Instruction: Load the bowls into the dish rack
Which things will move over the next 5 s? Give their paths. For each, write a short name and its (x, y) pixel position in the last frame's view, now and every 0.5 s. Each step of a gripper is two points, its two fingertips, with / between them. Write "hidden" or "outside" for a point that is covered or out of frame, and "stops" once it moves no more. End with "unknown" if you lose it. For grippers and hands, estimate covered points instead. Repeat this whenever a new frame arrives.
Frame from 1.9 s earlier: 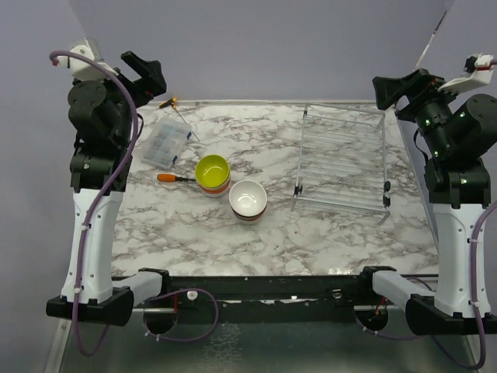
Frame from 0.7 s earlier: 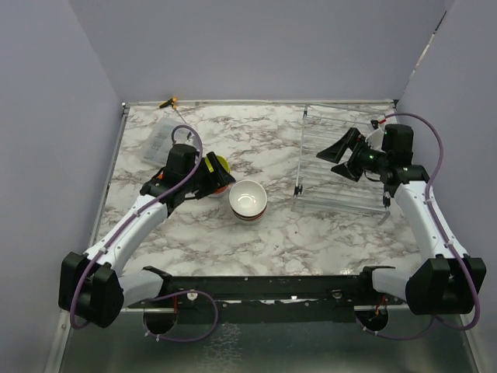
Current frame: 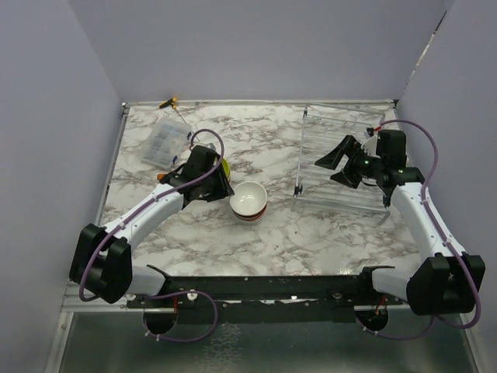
orange bowl with white inside: (248, 199) (248, 199) (248, 196) (253, 180) (268, 165) (279, 159) (281, 157) (285, 150) (304, 137) (337, 126) (359, 121)
robot's left gripper: (225, 195)/(232, 192) (227, 197)/(235, 195) (232, 197)/(232, 197) (234, 181)/(234, 181) (254, 160)/(255, 160) (263, 160)/(264, 160) (266, 161)/(266, 161) (265, 158)/(269, 156) (227, 152)/(252, 145) (204, 155)/(233, 150) (208, 152)/(235, 147)
robot's right gripper: (317, 163)/(331, 176) (319, 163)/(333, 177) (321, 162)/(334, 176) (317, 162)/(330, 176) (295, 163)/(302, 175) (290, 159)/(295, 174) (288, 154)/(291, 167) (288, 150)/(292, 160) (302, 125)/(314, 132) (328, 124)/(346, 127) (351, 131)/(368, 128)

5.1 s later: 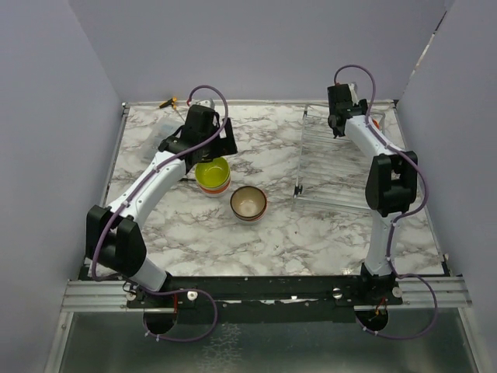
orange bowl with white inside: (363, 120) (366, 127) (361, 133) (359, 138) (360, 137) (364, 136) (365, 133) (365, 132) stops
lime green bowl: (212, 171) (212, 171) (212, 171) (212, 171) (212, 171) (212, 171) (212, 171) (212, 171) (212, 171) (210, 186) (208, 197)
robot's left gripper: (208, 152)/(235, 147) (208, 152)/(233, 146) (207, 151)/(232, 146) (209, 153)/(234, 148) (211, 154)/(235, 150) (212, 156)/(236, 151) (213, 154)/(237, 149) (211, 165)/(234, 161) (211, 185)/(228, 183) (219, 198)/(234, 197) (207, 184)/(227, 182)
robot's right gripper: (354, 131)/(370, 127) (355, 135)/(372, 127) (344, 137)/(368, 128) (347, 126)/(363, 127) (340, 133)/(352, 137) (347, 130)/(358, 134) (345, 133)/(358, 137) (355, 133)/(367, 136) (357, 127)/(368, 130) (348, 129)/(363, 135) (341, 141)/(356, 148)

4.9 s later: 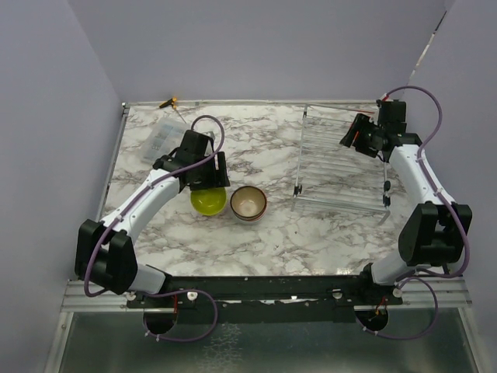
dark bowl with tan inside: (248, 203) (248, 203) (248, 203) (248, 203) (248, 203) (248, 203) (250, 197) (264, 175) (278, 156) (280, 152) (283, 147)
lime green bowl: (208, 199) (206, 189) (205, 180) (203, 170) hidden (203, 170) hidden hidden (203, 170) stops
robot's left gripper: (209, 186)/(228, 184) (206, 179)/(225, 177) (210, 171)/(228, 169) (212, 162)/(233, 159) (224, 197)/(243, 197) (227, 209)/(237, 208) (233, 202)/(234, 202) (245, 169)/(245, 169) (266, 157)/(266, 157) (267, 151)/(268, 151) (266, 150)/(268, 149)
robot's right gripper: (342, 142)/(356, 148) (341, 141)/(355, 147) (341, 141)/(355, 148) (337, 140)/(351, 148) (328, 147)/(341, 156) (327, 155)/(341, 164) (328, 156)/(341, 166) (314, 152)/(326, 163) (289, 150)/(298, 160) (283, 147)/(291, 161) (283, 146)/(287, 156)

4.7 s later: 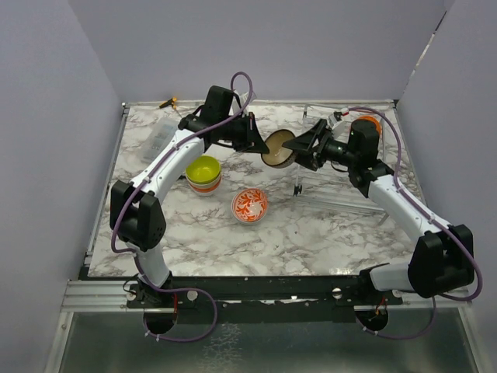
dark bowl with tan inside: (280, 148) (285, 146) (314, 135) hidden hidden hidden hidden (331, 131) (332, 129) (333, 125) (335, 122)
robot's left gripper: (268, 150)/(268, 150) (258, 148)/(273, 143) (213, 145)/(237, 137) (208, 154)/(232, 146) (211, 161)/(235, 153) (210, 160)/(234, 152) (209, 162)/(233, 153) stops
robot's right gripper: (283, 145)/(288, 157) (284, 144)/(291, 155) (307, 131)/(324, 137) (329, 128)/(347, 126) (326, 127)/(341, 118) (326, 127)/(344, 115) (318, 130)/(338, 117) (316, 125)/(335, 125) (315, 129)/(330, 133) (323, 127)/(337, 130) (329, 124)/(344, 128)

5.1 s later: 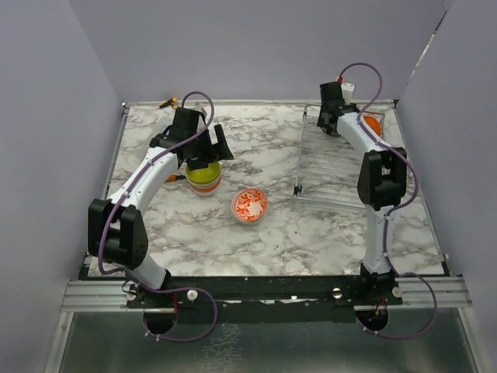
orange and white floral bowl: (249, 205) (249, 205) (249, 205) (249, 205) (249, 206) (250, 197) (248, 184) (254, 169) (262, 165) (264, 165) (270, 159)
robot's left gripper: (208, 165)/(232, 157) (212, 181)/(232, 179) (224, 191)/(238, 191) (223, 186)/(236, 185) (225, 182)/(238, 181) (225, 186)/(244, 185) (233, 187)/(240, 187) (245, 164)/(246, 164) (256, 168)/(257, 168) (259, 169)/(260, 169) (252, 172)/(264, 169)
robot's right gripper: (328, 124)/(344, 128) (319, 117)/(339, 123) (258, 176)/(276, 178) (260, 204)/(273, 204) (266, 206)/(267, 206) (268, 198)/(268, 198) (264, 184)/(264, 184) (257, 165)/(276, 169) (263, 163)/(274, 170) (265, 167)/(272, 172) (270, 161)/(280, 166)

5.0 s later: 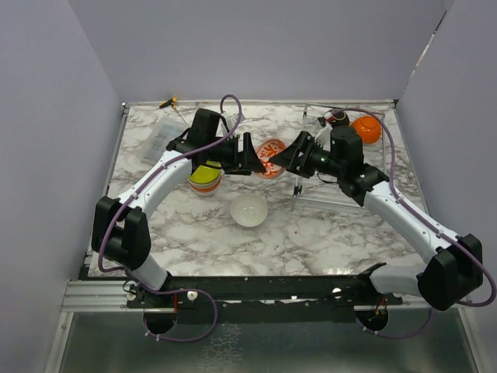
orange and white floral bowl: (270, 159) (324, 145) (343, 151) (345, 155) (345, 157) (342, 159) (341, 159) (339, 159) (324, 148) (317, 141) (317, 141)
robot's left gripper: (251, 172)/(265, 169) (233, 168)/(254, 163) (230, 171)/(251, 167) (229, 171)/(250, 168) (228, 173)/(249, 170) (225, 173)/(248, 170) (222, 175)/(245, 171) (222, 175)/(245, 171) (221, 175)/(244, 171) (220, 178)/(243, 174) (216, 188)/(237, 186)
robot's right gripper: (271, 159)/(281, 165) (317, 143)/(335, 148) (341, 151)/(358, 147) (341, 155)/(357, 147) (334, 159)/(357, 148) (328, 162)/(353, 152) (349, 148)/(364, 148) (357, 162)/(369, 165) (336, 154)/(345, 157) (328, 148)/(336, 151) (329, 145)/(341, 150)

